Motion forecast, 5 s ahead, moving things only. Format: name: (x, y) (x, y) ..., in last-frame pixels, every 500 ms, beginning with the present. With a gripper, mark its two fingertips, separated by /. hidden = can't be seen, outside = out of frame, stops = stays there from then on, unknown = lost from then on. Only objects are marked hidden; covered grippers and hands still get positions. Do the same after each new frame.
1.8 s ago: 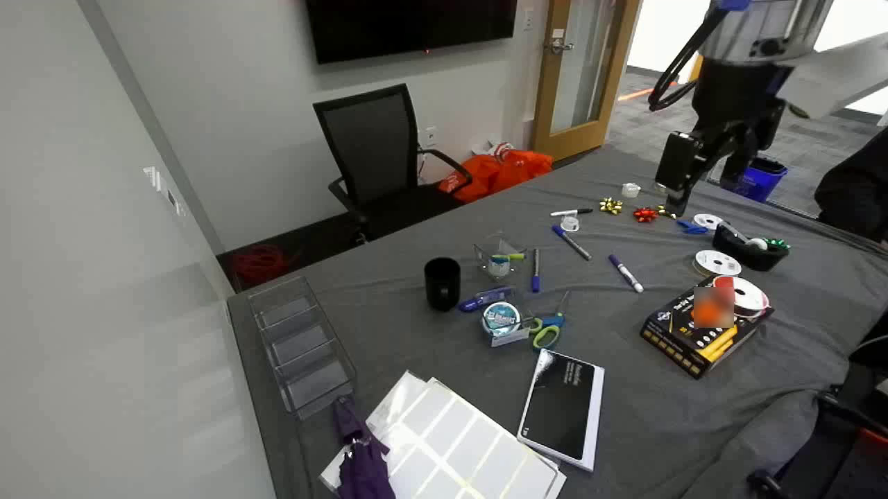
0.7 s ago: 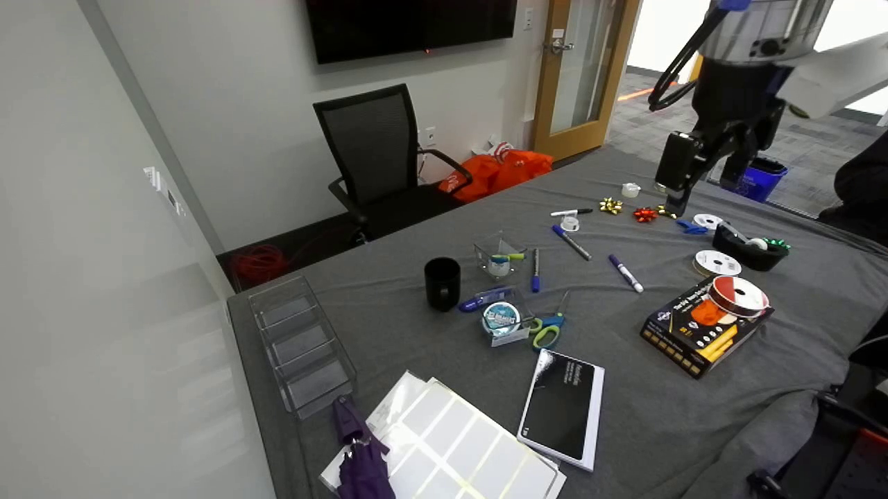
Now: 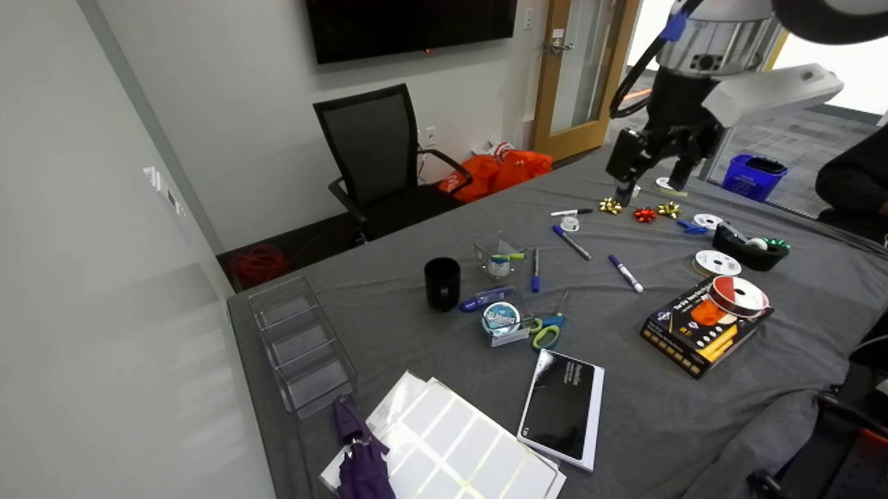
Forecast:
gripper: (670, 184)/(622, 198) (601, 195)/(556, 197) (560, 210)/(516, 208) (559, 207)/(515, 205) (535, 212)/(494, 200) (526, 228)/(491, 215) (543, 240)/(507, 233) (537, 252)/(501, 246) (519, 252)/(486, 243) (525, 252)/(492, 246) (538, 253)/(504, 249)

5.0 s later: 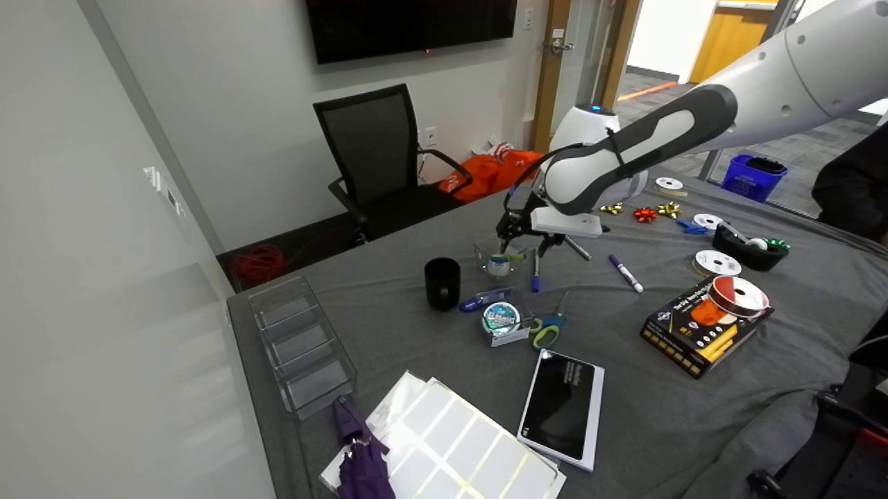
blue and green scissors: (506, 258) (506, 258) (506, 258) (507, 258) (509, 259) (514, 247) (522, 227) (536, 205) (590, 197) (613, 214) (618, 238)
gripper: (538, 253)/(504, 249) (540, 257)/(506, 255) (541, 258)/(506, 256) (533, 260)/(511, 258) (522, 259)/(517, 259) (510, 259)/(505, 258) (501, 239)/(496, 237) (545, 209)/(539, 208) (611, 186)/(605, 187) (628, 215)/(622, 216) (635, 238)/(630, 240)

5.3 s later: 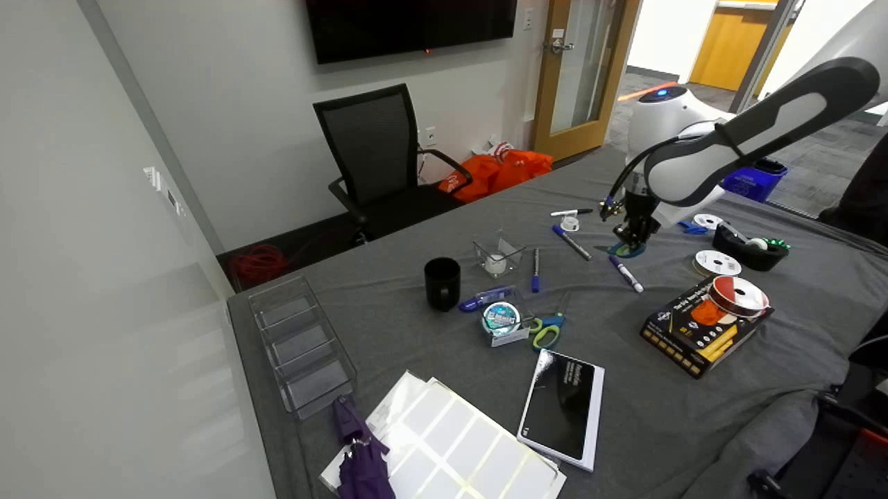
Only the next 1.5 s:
blue and green scissors: (622, 249) (625, 261) (629, 272) (631, 281)
gripper: (638, 248)/(634, 251) (643, 258)/(633, 266) (649, 253)/(628, 270) (651, 246)/(629, 263)

